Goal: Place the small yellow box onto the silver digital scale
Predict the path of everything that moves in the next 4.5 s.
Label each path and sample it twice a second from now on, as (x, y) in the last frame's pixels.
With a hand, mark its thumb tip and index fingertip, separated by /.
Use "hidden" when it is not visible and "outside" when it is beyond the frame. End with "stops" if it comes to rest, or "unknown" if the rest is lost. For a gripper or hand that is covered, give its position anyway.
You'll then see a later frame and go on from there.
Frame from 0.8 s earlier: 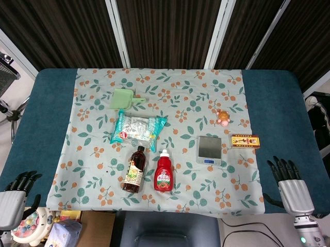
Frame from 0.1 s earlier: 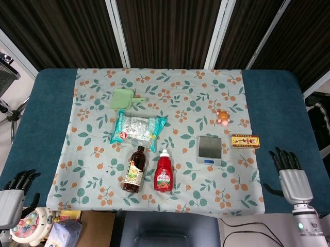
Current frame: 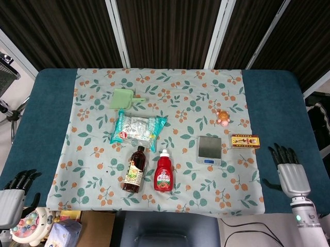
small yellow box: (245, 142) (245, 142) (245, 142) (245, 142) (244, 144) (233, 149) (223, 148) (219, 146) stops
right robot hand: (262, 179)/(269, 147) (250, 161)/(255, 137) (240, 148)/(242, 129) (237, 150)/(240, 132) (236, 151)/(240, 136) (226, 154)/(230, 138) (215, 153)/(219, 137) (212, 153)/(213, 127) (225, 164)/(226, 133) (256, 179)/(263, 146)

